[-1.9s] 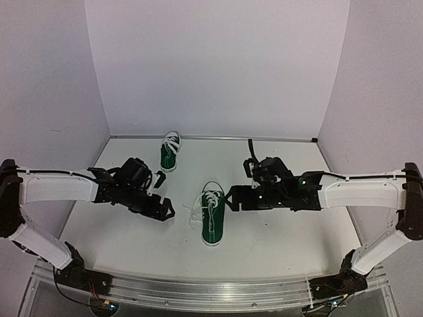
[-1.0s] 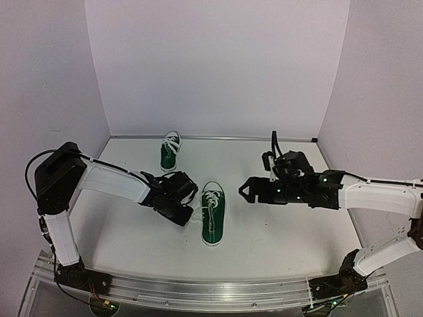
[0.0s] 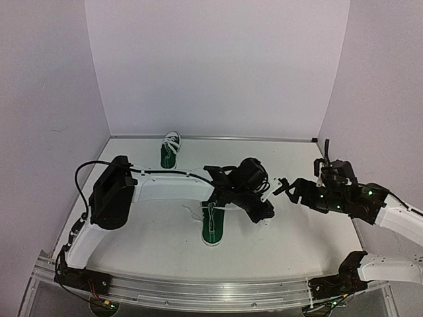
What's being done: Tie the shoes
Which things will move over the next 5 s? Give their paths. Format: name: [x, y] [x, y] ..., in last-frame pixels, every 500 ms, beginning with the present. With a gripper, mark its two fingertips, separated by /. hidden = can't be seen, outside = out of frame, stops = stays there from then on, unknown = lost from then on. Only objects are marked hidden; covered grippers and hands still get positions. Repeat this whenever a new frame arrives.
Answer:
left gripper: [272, 217]/[274, 213] [260, 213]/[265, 209] [215, 198]/[218, 195] [182, 198]/[184, 195] [185, 209]/[187, 206] [186, 215]/[188, 213] [178, 199]/[180, 198] [163, 175]/[165, 173] [161, 177]/[162, 175] [161, 175]/[162, 173] [161, 182]/[162, 180]
right gripper: [285, 192]/[286, 188] [290, 184]/[291, 181] [273, 186]/[275, 183] [253, 194]/[254, 191] [249, 194]/[251, 191] [252, 194]/[253, 191] [264, 199]/[264, 195] [268, 212]/[267, 207] [265, 224]/[263, 216] [262, 235]/[258, 226] [261, 220]/[258, 214]

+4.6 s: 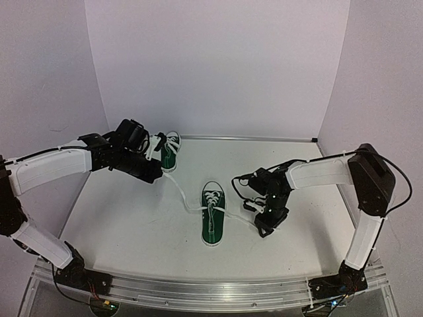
green sneaker: [213, 214] [213, 214] [213, 214] [213, 214] [212, 216] [211, 220] stops
white shoelace: [214, 204] [212, 203] [211, 205] [211, 208] [211, 211] [210, 215] [210, 212] [208, 208] [205, 206] [199, 203] [193, 211]
left gripper: [161, 175]/[163, 173] [161, 184]/[162, 182] [176, 207]/[177, 204] [194, 226]/[196, 223] [200, 233]/[202, 230] [199, 236]/[201, 233] [173, 208]/[173, 205] [138, 188]/[138, 185] [130, 190]/[130, 188] [144, 196]/[144, 194] [160, 218]/[160, 216]
right gripper: [262, 238]/[258, 228] [260, 213]/[258, 208] [244, 213]/[243, 211] [228, 221]/[227, 219] [224, 225]/[224, 222] [224, 235]/[223, 233] [245, 225]/[245, 222] [274, 212]/[274, 209] [266, 198]/[266, 195] [219, 170]/[219, 168] [159, 189]/[160, 186]

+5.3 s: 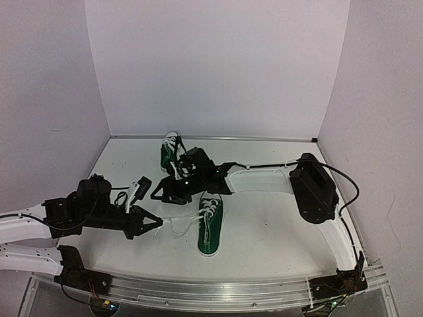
left gripper: [163, 223]/[163, 221] [165, 222]/[165, 220] [169, 216]/[169, 214] [169, 207]/[169, 205] [174, 192]/[174, 190] [191, 191]/[191, 189] [204, 196]/[203, 194] [206, 201]/[205, 199] [206, 204]/[206, 202] [208, 206]/[207, 204] [210, 211]/[209, 209]
right gripper: [151, 198]/[151, 195] [176, 191]/[176, 188] [199, 206]/[196, 202] [205, 212]/[202, 208] [208, 210]/[205, 208] [208, 209]/[206, 207] [208, 209]/[206, 206] [208, 208]/[206, 206] [209, 207]/[207, 205] stops

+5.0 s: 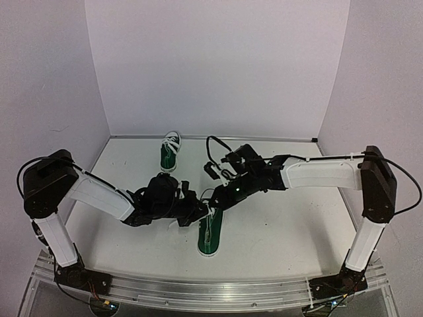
white shoelace: [200, 213] [200, 213] [200, 213] [200, 213] [201, 213] [201, 213] [201, 213] [201, 213] [201, 213] [204, 211] [209, 209]
left gripper: [210, 211]/[209, 209] [210, 210]/[209, 208] [210, 210]/[209, 208] [210, 209]/[209, 207] [209, 209]/[210, 206] [203, 212]/[209, 202] [189, 204]/[197, 194] [180, 214]/[187, 206] [175, 231]/[181, 225] [162, 216]/[165, 213] [145, 200]/[147, 197]
right gripper: [211, 207]/[209, 204] [215, 210]/[214, 207] [212, 214]/[211, 210] [208, 218]/[207, 214] [209, 221]/[208, 217] [211, 221]/[210, 217] [217, 223]/[216, 218] [220, 224]/[219, 219] [220, 224]/[219, 219] [241, 227]/[240, 223] [265, 232]/[265, 229]

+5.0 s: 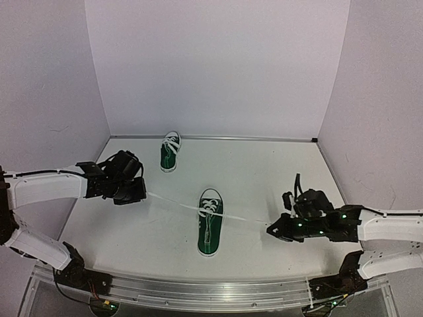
white shoelace: [209, 209] [213, 211] [215, 213] [211, 213] [210, 215] [210, 216] [210, 216] [210, 216] [210, 216] [211, 216] [215, 216]
left gripper: [144, 199]/[145, 196] [142, 203]/[143, 201] [138, 211]/[140, 209] [141, 217]/[143, 215] [144, 218]/[147, 215] [152, 220]/[161, 215] [165, 223]/[181, 215] [175, 224]/[189, 219] [184, 221]/[192, 217] [193, 214]/[196, 211] [202, 203]/[203, 201]
right gripper: [266, 232]/[267, 229] [289, 233]/[290, 230] [299, 237]/[301, 234] [284, 237]/[286, 234] [271, 237]/[269, 232] [265, 232]/[261, 226] [261, 221]/[257, 214] [256, 216]/[253, 211] [253, 216]/[251, 211] [242, 212]/[242, 208] [221, 205]/[221, 202]

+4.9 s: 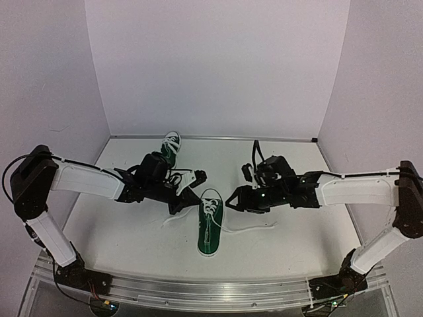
left gripper: [200, 203]/[201, 201] [207, 203]/[207, 201] [209, 207]/[209, 205] [208, 208]/[209, 206] [207, 208]/[208, 206] [207, 209]/[208, 207] [207, 209]/[208, 207] [208, 209]/[208, 207] [209, 208]/[210, 206] [210, 208]/[211, 204] [210, 209]/[206, 197]
right gripper: [225, 205]/[225, 202] [211, 204]/[210, 200] [208, 204]/[206, 200] [209, 205]/[209, 202] [210, 204]/[210, 202] [210, 204]/[210, 202] [209, 204]/[209, 201] [209, 204]/[208, 201] [210, 204]/[208, 201] [212, 206]/[211, 203] [212, 203]/[211, 200]

